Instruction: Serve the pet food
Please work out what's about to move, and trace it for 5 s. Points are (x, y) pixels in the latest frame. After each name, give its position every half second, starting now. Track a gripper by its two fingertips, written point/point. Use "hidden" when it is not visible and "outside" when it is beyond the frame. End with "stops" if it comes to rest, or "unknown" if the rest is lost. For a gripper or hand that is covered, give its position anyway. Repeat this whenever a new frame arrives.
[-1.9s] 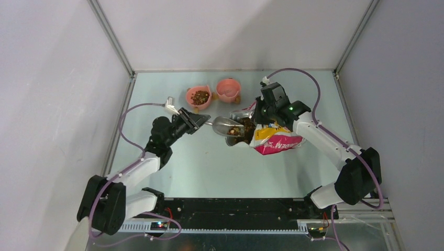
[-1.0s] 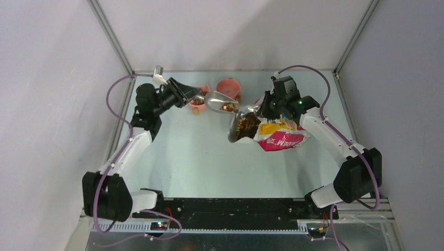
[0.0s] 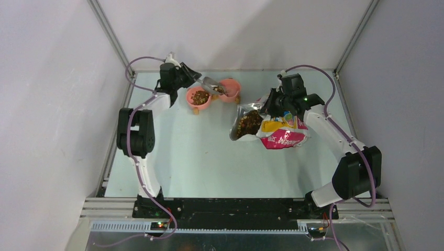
metal scoop: (211, 86) (216, 83) (212, 73) (217, 92) (222, 112) (228, 123) (237, 122) (242, 123) (241, 125) stops
robot's left gripper: (199, 76)/(201, 74) (209, 73)/(211, 73) (210, 61)/(213, 62) (208, 67)/(212, 67) (199, 83)/(201, 83) (219, 106)/(220, 106) (224, 108)/(226, 108) (234, 106)/(236, 106) (234, 111)/(236, 112) (227, 110)/(229, 110) (230, 115)/(234, 115)
robot's right gripper: (260, 113)/(260, 113) (260, 113)/(260, 113) (260, 113)/(260, 113) (260, 113)/(260, 113) (258, 113)/(258, 113) (255, 115)/(255, 115) (255, 117)/(255, 117) stops

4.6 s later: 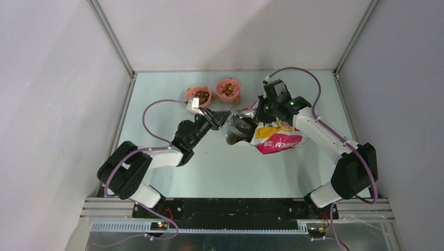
robot's left gripper: (228, 111)/(230, 111) (233, 116)/(238, 116) (227, 124)/(233, 123) (231, 126)/(233, 126) (224, 121)/(227, 120) (232, 124)/(235, 124) (236, 124)/(239, 124) (224, 130)/(227, 130) (221, 123)/(223, 124) (217, 126)/(219, 127) (215, 125)/(217, 127)

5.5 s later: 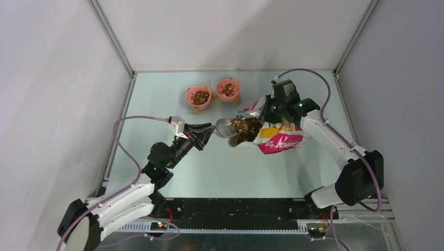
metal scoop: (229, 128) (226, 123) (223, 115) (217, 102) (216, 90) (218, 85) (217, 84) (216, 85) (216, 88) (218, 87) hidden
robot's left gripper: (212, 124)/(214, 125) (208, 120)/(211, 122) (204, 113)/(206, 115) (199, 101)/(201, 102) (199, 87)/(201, 88) (205, 81)/(207, 81) (205, 80)/(207, 80) (208, 78)/(210, 78) (210, 79)/(213, 79) (217, 74)/(219, 75) (221, 74)/(223, 75)
robot's right gripper: (259, 119)/(259, 119) (259, 119)/(259, 119) (259, 119)/(259, 119) (260, 119)/(260, 119) (261, 119)/(261, 119) (263, 117)/(263, 117) (263, 117)/(263, 117) (264, 117)/(264, 117) stops

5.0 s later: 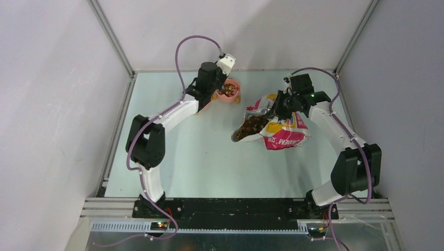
metal scoop: hidden hidden (212, 91) (208, 96) (205, 92) (212, 83) (220, 82) (224, 81) (227, 80) (224, 80) (224, 83)
robot's left gripper: (221, 74)/(223, 75) (211, 69)/(214, 70) (203, 82)/(206, 83) (193, 92)/(196, 93) (189, 90)/(192, 92) (195, 79)/(198, 81) (200, 76)/(203, 78) (188, 71)/(201, 75) (193, 82)/(201, 78) (199, 90)/(203, 83) (199, 89)/(202, 85)
robot's right gripper: (267, 116)/(267, 116) (266, 116)/(266, 116) (259, 114)/(261, 114) (249, 117)/(261, 117) (234, 106)/(248, 106) (233, 73)/(238, 78) (227, 76)/(227, 77) (233, 75)/(233, 75) (238, 73)/(238, 73) (235, 71)/(235, 71) (235, 77)/(235, 77)

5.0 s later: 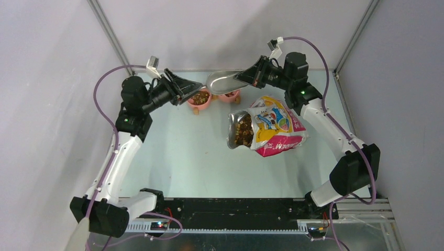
metal scoop: (224, 83) (223, 83) (219, 83) (224, 99) (229, 116) (235, 129) (241, 127) (246, 125) (245, 126) (242, 127) (240, 127)
robot's left gripper: (199, 89)/(202, 84) (198, 87)/(200, 84) (196, 86)/(197, 85) (185, 102)/(187, 101) (199, 127)/(200, 126) (217, 128)/(219, 127) (229, 126)/(231, 125) (238, 125)/(240, 124) (230, 127)/(232, 126) (226, 128)/(227, 127) (224, 127)/(226, 128)
robot's right gripper: (234, 77)/(234, 77) (233, 78)/(233, 78) (230, 83)/(238, 86) (238, 105)/(255, 103) (250, 123)/(253, 121) (257, 123)/(257, 123) (258, 124)/(258, 124) stops

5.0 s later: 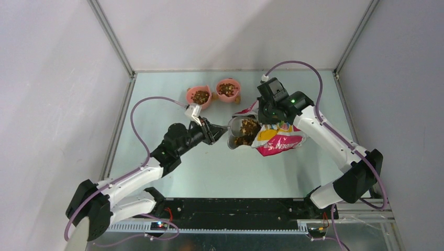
metal scoop: (240, 127) (243, 129) (238, 129) (231, 127) (216, 110) (193, 97) (186, 94) (179, 92) (186, 91) (182, 90) (202, 103)
robot's left gripper: (224, 127)/(226, 128) (226, 130)/(228, 130) (219, 129)/(220, 128) (209, 128)/(210, 127) (195, 114)/(195, 113) (174, 102)/(175, 100) (165, 93)/(166, 91) (168, 92)/(170, 90) (180, 89)/(183, 89) (174, 86)/(178, 86) (192, 106)/(194, 107)

